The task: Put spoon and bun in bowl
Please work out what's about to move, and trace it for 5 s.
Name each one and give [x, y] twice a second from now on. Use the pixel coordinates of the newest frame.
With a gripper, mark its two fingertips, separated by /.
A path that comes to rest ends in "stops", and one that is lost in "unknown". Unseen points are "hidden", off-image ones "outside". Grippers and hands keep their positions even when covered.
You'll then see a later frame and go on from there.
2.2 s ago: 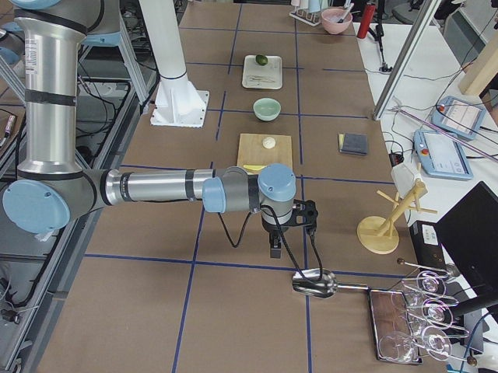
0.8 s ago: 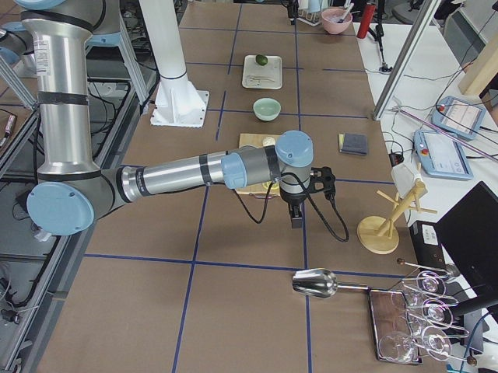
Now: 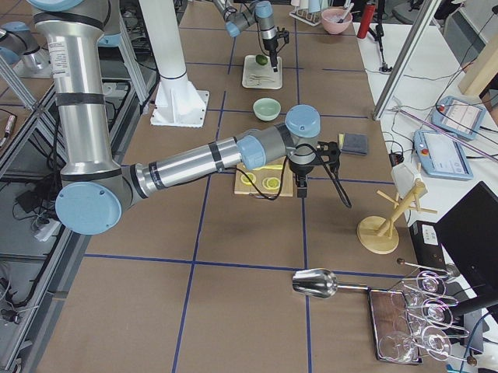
white spoon: [261, 78] [261, 78] [261, 78] [261, 78] [261, 77] [261, 75] [264, 74] [273, 78] [278, 80] hidden hidden
robot's left gripper: [274, 64]/[273, 71] [268, 74]/[268, 80] [268, 75]/[268, 80] [267, 77]/[267, 80] [266, 77]/[266, 80] [267, 75]/[267, 77] [269, 74]/[269, 75] [275, 77]/[276, 78] [281, 88]/[282, 88] [280, 95]/[281, 96] [276, 99]/[277, 100]
robot's right gripper: [300, 170]/[301, 194] [299, 157]/[299, 180] [296, 149]/[295, 171] [295, 141]/[294, 163] [294, 139]/[293, 161] [294, 130]/[293, 150] [290, 123]/[289, 141] [282, 123]/[281, 139] [274, 127]/[273, 142] stops

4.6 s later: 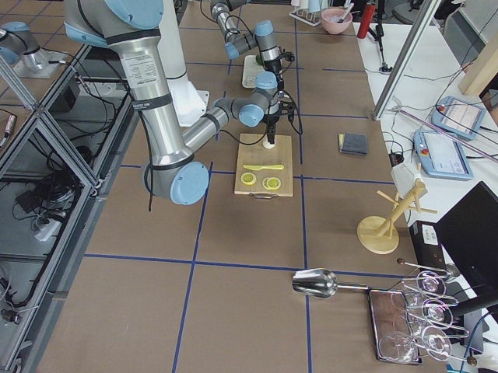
white round bun: [269, 142] [269, 142] [269, 142] [269, 142] [270, 136] [272, 122] [275, 107] [273, 104] [268, 109] [264, 113] [264, 113]
robot's left gripper: [279, 96]/[280, 97] [276, 99]/[277, 100] [275, 98]/[278, 100] [280, 89]/[285, 92] [292, 72]/[297, 76] [299, 51]/[303, 56] [302, 31]/[301, 39] [302, 19]/[299, 28] [303, 16]/[300, 25] [300, 7]/[296, 16] outside/[291, 4]
robot's right gripper: [273, 128]/[272, 143] [275, 129]/[274, 144] [274, 132]/[273, 146] [273, 135]/[272, 146] [273, 136]/[273, 138] [279, 119]/[279, 121] [280, 102]/[280, 103] [276, 97]/[275, 98] [274, 90]/[273, 103] [279, 92]/[279, 106] [295, 111]/[298, 127]

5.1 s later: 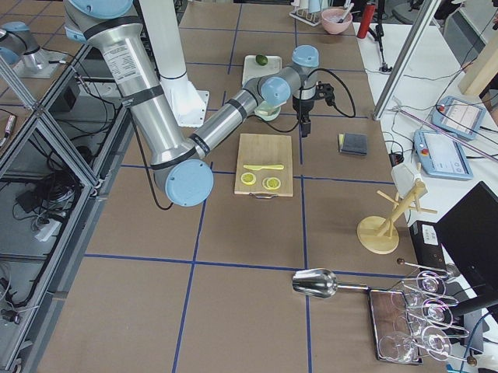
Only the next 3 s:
robot's left gripper: outside/[289, 1] outside outside stops
robot's right gripper: [299, 119]/[303, 136] [304, 156]/[312, 176] [305, 202]/[314, 227] [292, 234]/[298, 263] [274, 247]/[277, 276] stops

